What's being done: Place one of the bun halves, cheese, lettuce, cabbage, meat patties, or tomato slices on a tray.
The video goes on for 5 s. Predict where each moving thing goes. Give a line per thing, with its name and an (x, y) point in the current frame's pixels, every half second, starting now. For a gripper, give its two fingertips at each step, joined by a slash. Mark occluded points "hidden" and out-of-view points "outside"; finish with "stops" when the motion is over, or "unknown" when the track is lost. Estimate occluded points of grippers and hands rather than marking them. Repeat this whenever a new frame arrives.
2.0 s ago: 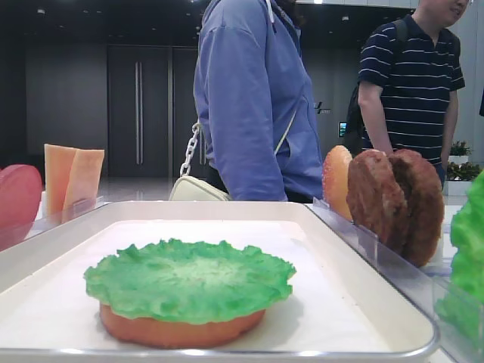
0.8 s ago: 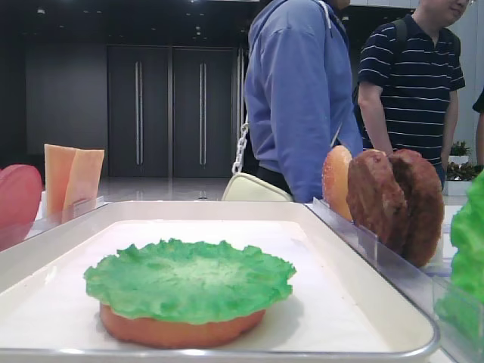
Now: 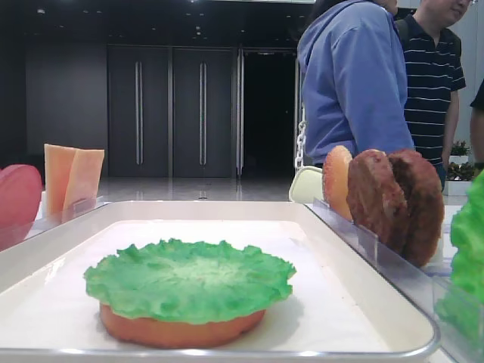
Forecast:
robot's left gripper: outside outside outside outside outside outside outside outside/(23, 148) outside/(40, 171) (7, 193)/(47, 198) outside/(38, 219)

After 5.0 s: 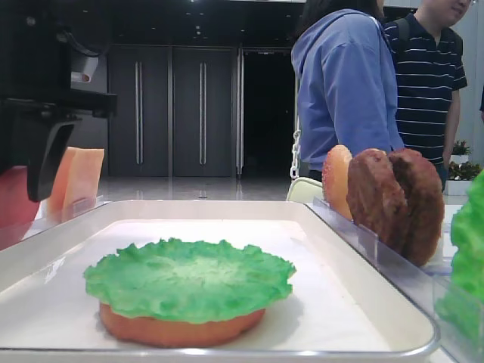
red tomato slice: (11, 209) (11, 209) (11, 197) (20, 163) (33, 146) (89, 135) (156, 136) (199, 180) (219, 215) (223, 229) (215, 232)
robot's left gripper: outside/(36, 218) (1, 211)/(7, 212) outside/(6, 203) (8, 164)/(15, 164) (16, 151)/(24, 150) (68, 154)/(77, 151) (136, 146)/(144, 142) (182, 189)/(191, 184) (207, 225)/(215, 221) (208, 241)/(217, 237) (186, 252)/(216, 238)

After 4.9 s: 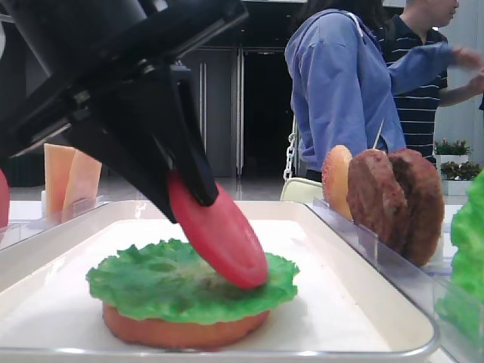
red tomato slice: (218, 229) (199, 245) (186, 271) stops
robot's left gripper: (194, 249)/(213, 239) (135, 275)/(195, 253) (119, 233)/(172, 222) (82, 194)/(128, 188) (2, 148)/(44, 148) outside outside outside stops

